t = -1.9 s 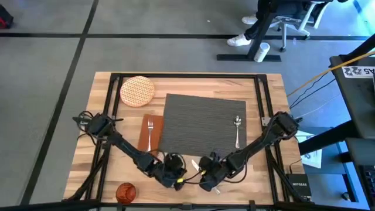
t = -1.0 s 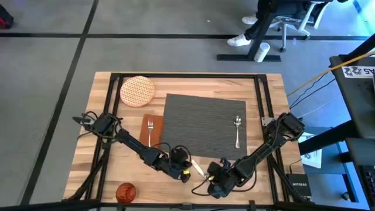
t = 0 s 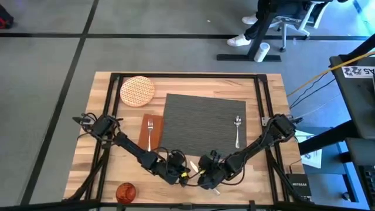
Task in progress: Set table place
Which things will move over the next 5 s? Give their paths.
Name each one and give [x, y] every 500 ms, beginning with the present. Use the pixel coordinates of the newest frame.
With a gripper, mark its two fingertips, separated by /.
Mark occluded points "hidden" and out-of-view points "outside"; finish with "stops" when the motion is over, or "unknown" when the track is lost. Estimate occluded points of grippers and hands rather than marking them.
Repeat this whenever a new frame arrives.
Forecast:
left gripper: [183, 186]/[189, 170] [184, 185]/[190, 170] [185, 186]/[190, 171] [184, 187]/[189, 173] [183, 188]/[188, 174] [184, 187]/[187, 174] [184, 185]/[187, 174] [186, 181]/[188, 170] [190, 175]/[191, 164] stops
right gripper: [202, 176]/[201, 159] [201, 176]/[201, 159] [200, 176]/[200, 160] [198, 175]/[197, 160] [196, 174]/[195, 161] [198, 173]/[197, 161] [200, 171]/[199, 161] [201, 171]/[199, 161] [200, 171]/[198, 159] [196, 172]/[195, 159] [195, 171]/[193, 159]

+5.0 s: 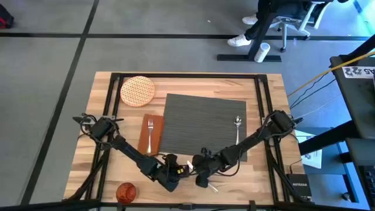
silver table knife: [203, 176] [203, 176] [203, 176] [203, 176] [203, 176] [203, 176] [202, 177] [202, 178] [201, 178] [200, 179] [198, 182]
left gripper: [189, 176]/[189, 166] [189, 177]/[189, 167] [188, 176]/[188, 167] [186, 171]/[185, 167] [187, 171]/[182, 162] [188, 170]/[185, 159] [189, 169]/[187, 158] [190, 168]/[188, 157] [190, 168]/[188, 157] [190, 167]/[189, 160] [190, 168]/[189, 164]

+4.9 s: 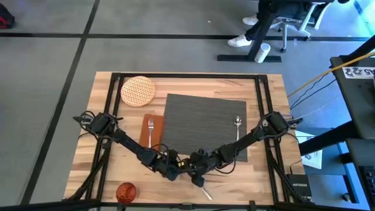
silver table knife: [198, 182] [196, 185] [193, 188] [192, 189] [192, 189] [192, 189] [192, 189] [192, 189] [192, 187] [196, 180] [203, 169]
left gripper: [190, 168]/[189, 164] [190, 169]/[189, 165] [190, 170]/[190, 167] [190, 171]/[190, 168] [190, 171]/[190, 168] [190, 171]/[190, 168] [190, 171]/[190, 168] [190, 172]/[190, 169] [192, 170]/[192, 167] [198, 163]/[198, 160] [208, 152]/[209, 149]
right gripper: [189, 171]/[189, 162] [188, 172]/[188, 164] [187, 173]/[187, 165] [187, 173]/[187, 165] [186, 173]/[186, 165] [185, 175]/[185, 166] [184, 176]/[184, 166] [185, 175]/[185, 165] [191, 170]/[191, 159] [204, 158]/[203, 148] [218, 153]/[216, 141]

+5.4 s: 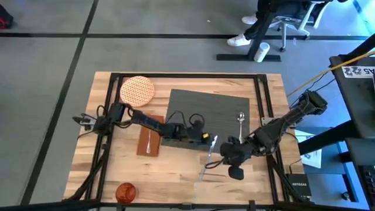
silver table knife: [209, 158] [218, 138] [218, 130] stops
left gripper: [215, 142]/[216, 139] [222, 124]/[222, 121] [221, 117]/[223, 113] [205, 116]/[210, 110] [191, 122]/[200, 113] [179, 130]/[190, 119] [167, 138]/[181, 124] [160, 140]/[172, 126] [161, 136]/[172, 123] [166, 133]/[176, 122] [168, 134]/[176, 125]
right gripper: [223, 158]/[222, 146] [229, 168]/[227, 151] [228, 167]/[228, 150] [226, 152]/[229, 135] [222, 146]/[225, 130] [217, 144]/[220, 128] [212, 141]/[215, 125] [210, 133]/[213, 118] [207, 126]/[211, 113] [209, 124]/[212, 113] [211, 123]/[214, 112]

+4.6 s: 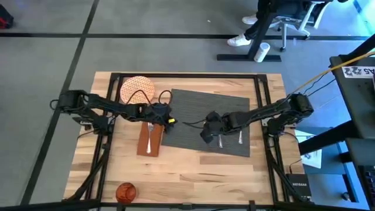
left gripper: [167, 132]/[177, 121] [168, 134]/[175, 126] [169, 136]/[175, 129] stops
right gripper: [209, 124]/[213, 113] [211, 123]/[215, 112] [214, 124]/[218, 113] [217, 123]/[221, 113] [216, 123]/[220, 112] [216, 124]/[220, 114] [218, 124]/[222, 115] [219, 125]/[223, 115] [219, 125]/[223, 115] [214, 133]/[217, 123] [216, 133]/[220, 123]

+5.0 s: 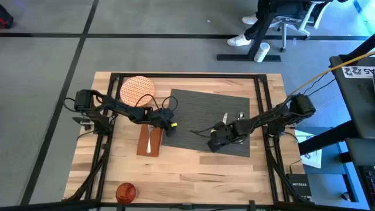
right gripper: [216, 133]/[220, 123] [213, 134]/[217, 123] [213, 131]/[217, 120] [215, 128]/[219, 117] stops

